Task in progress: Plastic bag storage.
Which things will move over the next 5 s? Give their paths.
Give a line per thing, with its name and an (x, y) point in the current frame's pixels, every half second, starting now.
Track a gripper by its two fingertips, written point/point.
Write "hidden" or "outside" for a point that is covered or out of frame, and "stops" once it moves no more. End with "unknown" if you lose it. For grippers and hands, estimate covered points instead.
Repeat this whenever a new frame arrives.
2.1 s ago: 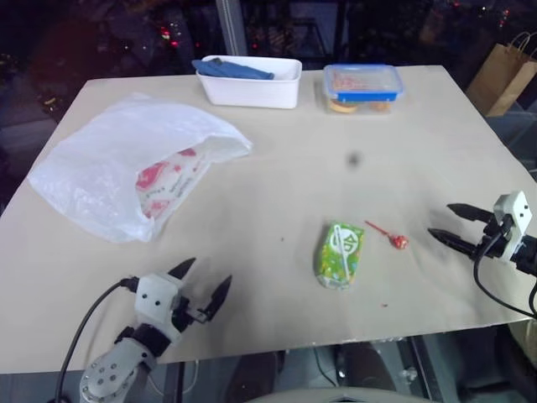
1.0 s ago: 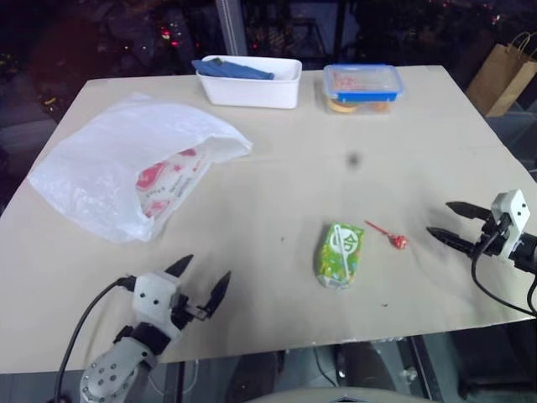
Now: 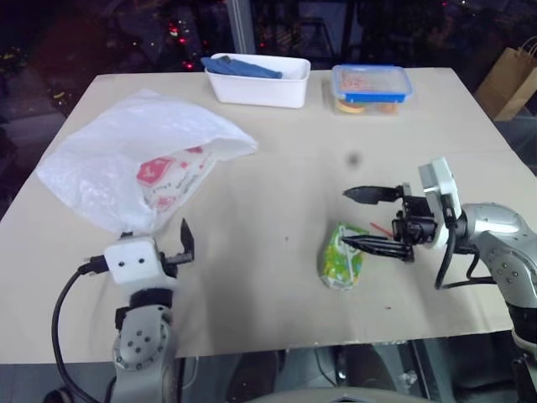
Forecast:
white plastic bag: (141, 159) (143, 156) (146, 154) (149, 154) (157, 150) (195, 148) (248, 150) (233, 141) (205, 143) (161, 162) (162, 174)
red lollipop: (394, 238) (394, 238) (394, 238) (395, 238) (385, 222) (367, 185) (344, 155) (275, 143) hidden (253, 212) (254, 212)
green drink carton: (345, 256) (345, 256) (345, 256) (346, 256) (347, 256) (345, 256) (340, 256) (336, 255) stops
left gripper: (131, 219)/(184, 218) (146, 209)/(175, 207) (165, 199)/(170, 197) (171, 200)/(176, 198) (189, 191)/(193, 190) (251, 178)/(255, 178) (323, 180)/(327, 182) (305, 180)/(308, 182) (253, 178)/(256, 179) (165, 163)/(169, 165) (163, 164)/(166, 165)
right gripper: (342, 193)/(341, 239) (352, 207)/(351, 254) (365, 219)/(368, 264) (386, 220)/(392, 253) (387, 221)/(388, 240) (370, 189)/(368, 201) (347, 159)/(344, 171) (272, 139)/(270, 155) (253, 127)/(251, 164) (265, 172)/(259, 207) (256, 200)/(253, 236)

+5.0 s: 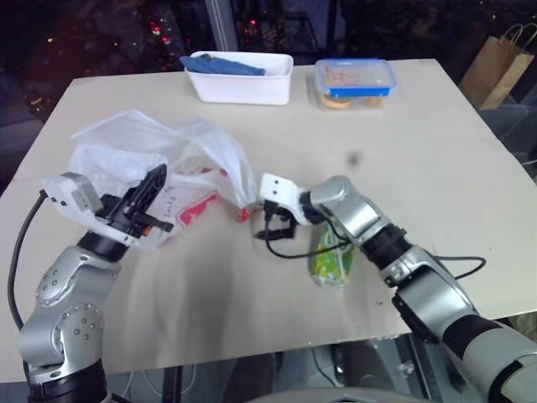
white plastic bag: (162, 174) (165, 174) (168, 174) (183, 178) (177, 180) (179, 182) (185, 181) (187, 180) (190, 179) stops
red lollipop: (254, 212) (257, 209) (294, 249) (241, 186) (208, 169) hidden hidden hidden hidden hidden hidden
left gripper: (163, 164)/(166, 165) (169, 166)/(173, 168) (192, 171)/(196, 173) (219, 201)/(222, 204) (218, 203)/(221, 205) (208, 192)/(210, 194) (180, 179)/(183, 181) (185, 179)/(188, 181) (190, 178)/(194, 179) (194, 178)/(198, 179) (197, 180)/(201, 182)
right gripper: (256, 200)/(253, 236) (259, 208)/(259, 213) (300, 245)/(301, 249) (248, 188)/(248, 192) (203, 169)/(203, 174) (228, 179)/(230, 192) (341, 206)/(347, 238) (329, 217)/(346, 248) (319, 221)/(346, 249) (309, 228)/(342, 252) (315, 232)/(347, 255)

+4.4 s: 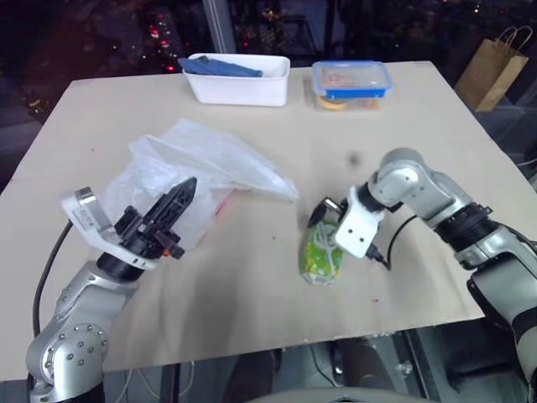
white plastic bag: (191, 178) (193, 178) (195, 179) (194, 179) (188, 178) (182, 178) (172, 181) (177, 182) (180, 172) (240, 119) (277, 94)
green drink carton: (324, 252) (328, 255) (332, 258) (321, 240) hidden hidden hidden hidden hidden hidden hidden
left gripper: (194, 177)/(197, 179) (197, 179)/(200, 181) (199, 181)/(203, 184) (208, 190)/(211, 192) (220, 205)/(223, 207) (232, 220)/(235, 222) (230, 216)/(232, 218) (227, 216)/(230, 219) (219, 201)/(222, 204) (179, 17)/(183, 21) (137, 0)/(141, 0)
right gripper: (307, 227)/(341, 251) (314, 231)/(346, 254) (321, 236)/(350, 257) (300, 212)/(314, 241) (256, 187)/(263, 219) (213, 161)/(212, 198) (260, 164)/(257, 206) (263, 117)/(248, 148) (263, 101)/(262, 104) (359, 33)/(357, 39) (415, 0)/(415, 7)

